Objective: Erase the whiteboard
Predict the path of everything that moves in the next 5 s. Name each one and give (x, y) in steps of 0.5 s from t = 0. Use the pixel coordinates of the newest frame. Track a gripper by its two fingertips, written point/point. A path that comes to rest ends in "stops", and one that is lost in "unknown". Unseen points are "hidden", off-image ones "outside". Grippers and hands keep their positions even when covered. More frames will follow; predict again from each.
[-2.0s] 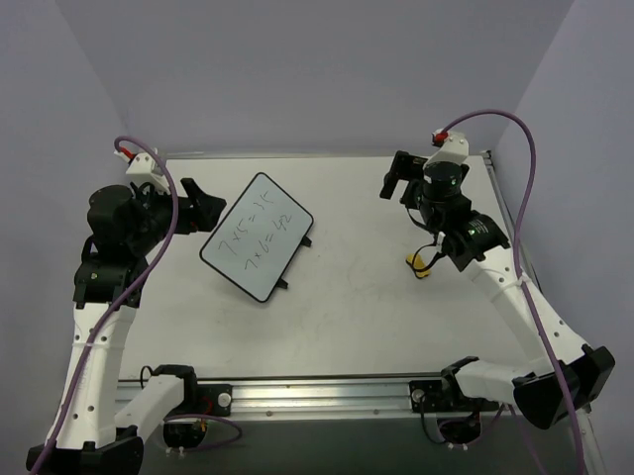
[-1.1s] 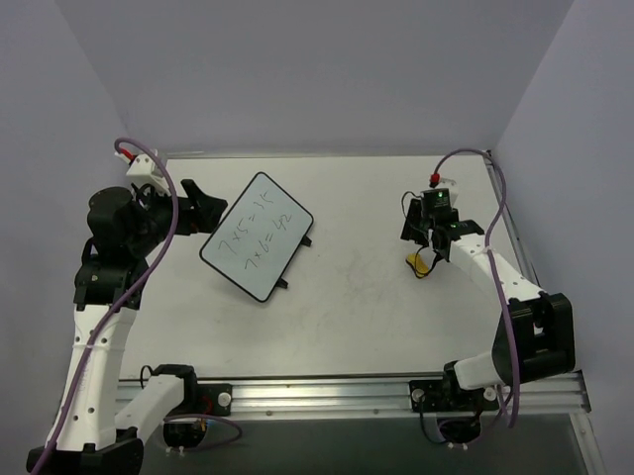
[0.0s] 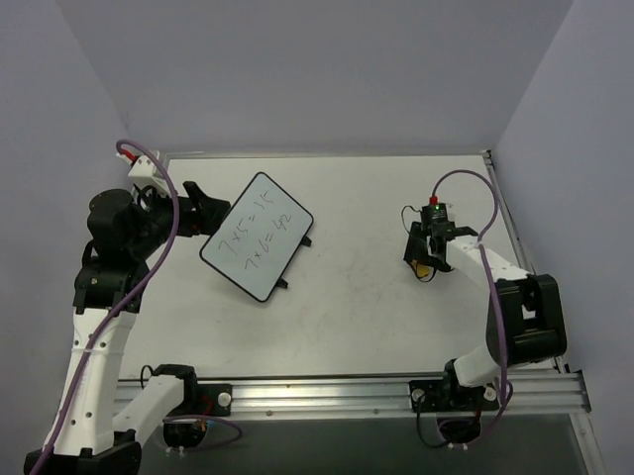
yellow eraser: (418, 265) (418, 265) (416, 263) (416, 263) (416, 263) (416, 263) (416, 263) (415, 263) (413, 262) (406, 258) (362, 230)
robot's left gripper: (196, 200)/(228, 203) (198, 201)/(230, 204) (197, 200)/(230, 203) (197, 200)/(230, 203) (198, 200)/(231, 203) (198, 201)/(231, 203) (199, 201)/(232, 204) (199, 201)/(232, 204) (200, 201)/(233, 204) (198, 201)/(231, 202) (188, 191)/(223, 187)
robot's right gripper: (411, 260)/(430, 265) (409, 264)/(427, 267) (403, 256)/(420, 260) (406, 247)/(419, 250) (409, 256)/(422, 258) (406, 256)/(419, 258) (406, 258)/(417, 259) (407, 258)/(416, 259) (408, 258)/(414, 259) (403, 257)/(409, 258) (361, 228)/(367, 228)

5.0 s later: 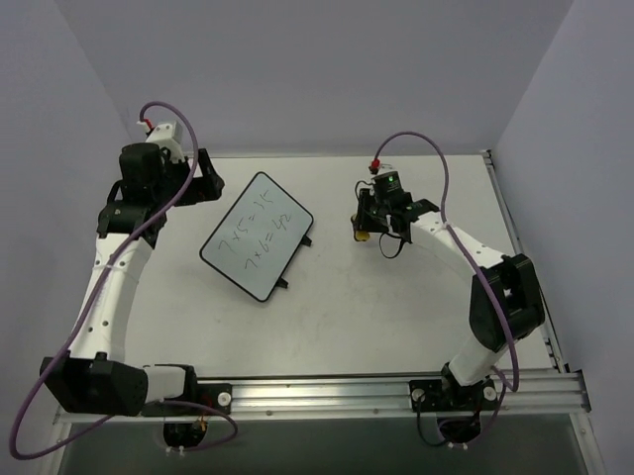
yellow eraser: (360, 229) (325, 220) (300, 218) (293, 217) (288, 217) (283, 208) (275, 204) (266, 202) (259, 205) (283, 199) (268, 203)
robot's left gripper: (187, 189)/(222, 184) (208, 194)/(222, 191) (223, 201)/(233, 198) (229, 207)/(238, 205) (231, 209)/(238, 208) (237, 211)/(241, 210) (240, 211)/(243, 210) stops
robot's right gripper: (358, 226)/(364, 226) (323, 217)/(329, 217) (295, 216)/(301, 215) (287, 215)/(293, 214) (282, 216)/(288, 215) (277, 206)/(282, 205) (276, 202)/(281, 202) (252, 201)/(257, 200) (253, 200)/(258, 199) (277, 196)/(283, 196) (259, 201)/(264, 200)

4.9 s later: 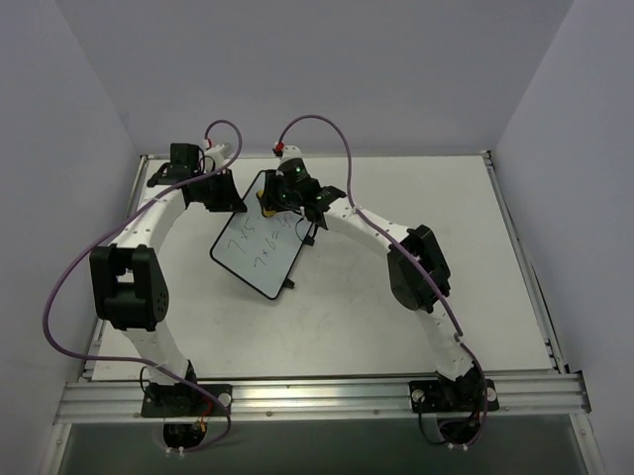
yellow eraser: (266, 204) (281, 199) (276, 202) (261, 211) (273, 221) (298, 225) (288, 220) (271, 214) (292, 213) (298, 215) (274, 227)
robot's right gripper: (260, 200)/(265, 200) (270, 195)/(276, 195) (276, 197)/(281, 196) (247, 213)/(252, 212) (265, 221)/(270, 220) (294, 223)/(299, 223) (287, 218)/(292, 218) (265, 212)/(270, 212) (287, 212)/(292, 212) (294, 214)/(298, 215) (277, 222)/(283, 223)

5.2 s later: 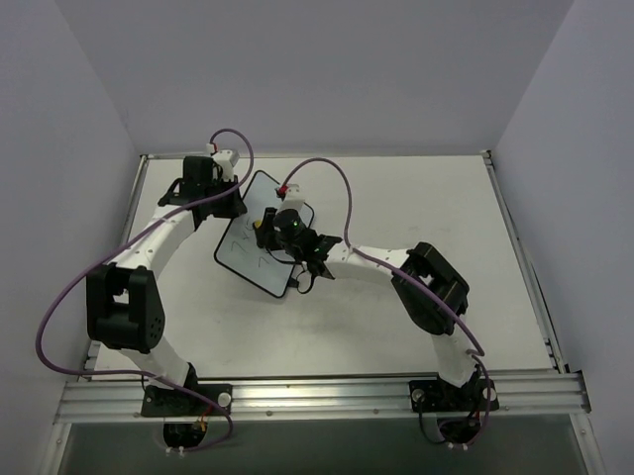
yellow eraser: (261, 234) (262, 243) (279, 247) (286, 245) (292, 241) (286, 239) (265, 243) (242, 262) (266, 258) (273, 251) (257, 244)
robot's right gripper: (258, 232)/(263, 232) (255, 243)/(260, 243) (277, 248)/(282, 248) (288, 242)/(293, 243) (287, 241)/(292, 241) (281, 239)/(286, 239) (263, 238)/(268, 238) (237, 263)/(242, 262) (263, 259)/(267, 259) (274, 256)/(279, 256) (255, 245)/(260, 244)

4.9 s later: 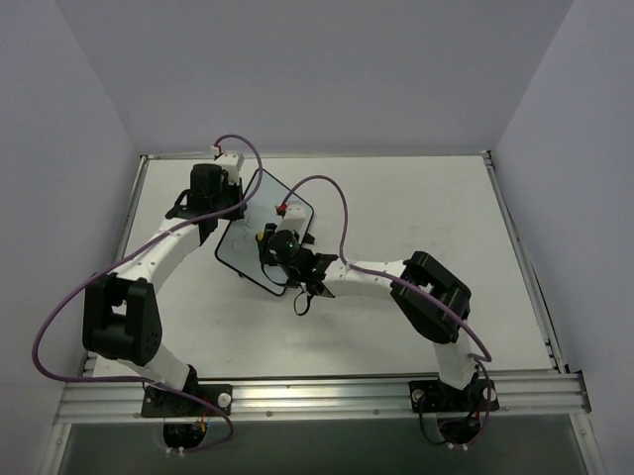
yellow eraser: (263, 244) (241, 247) (225, 253) (252, 238) (265, 230) (253, 231) (256, 228) (264, 225) (255, 235) stops
robot's left gripper: (241, 206)/(245, 206) (241, 206)/(245, 207) (241, 206)/(245, 206) (242, 205)/(244, 206) (242, 205)/(244, 206) (242, 206)/(243, 206) (242, 206)/(243, 206) (243, 206)/(243, 206) (249, 214)/(249, 214) (245, 212)/(245, 212) (210, 196)/(215, 195)
robot's right gripper: (259, 246)/(265, 246) (229, 251)/(235, 250) (223, 254)/(228, 253) (256, 233)/(262, 233) (267, 229)/(272, 228) (246, 230)/(252, 229) (255, 223)/(260, 223) (266, 219)/(271, 219) (249, 232)/(254, 232) stops

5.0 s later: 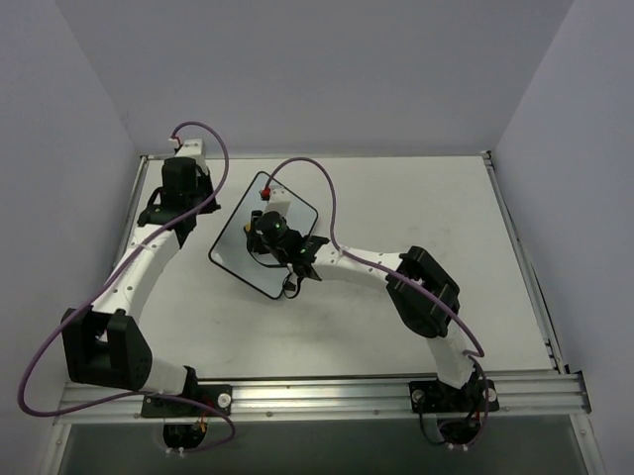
yellow eraser: (252, 236) (249, 237) (246, 238) (242, 239) (247, 239) (274, 237) (285, 230) (309, 218) (351, 219) (382, 229) (386, 231)
robot's left gripper: (210, 196)/(215, 195) (223, 212)/(230, 211) (223, 211)/(233, 209) (230, 211)/(235, 210) (229, 210)/(233, 209) (229, 209)/(233, 209) (214, 204)/(219, 202) (189, 203)/(196, 200) (185, 208)/(191, 205) stops
robot's right gripper: (247, 236)/(253, 235) (246, 239)/(251, 238) (245, 239)/(250, 239) (237, 240)/(242, 239) (244, 236)/(249, 235) (274, 233)/(279, 233) (277, 229)/(283, 229) (300, 215)/(306, 215) (376, 222)/(382, 224) (381, 223)/(394, 227) (373, 213)/(402, 221)

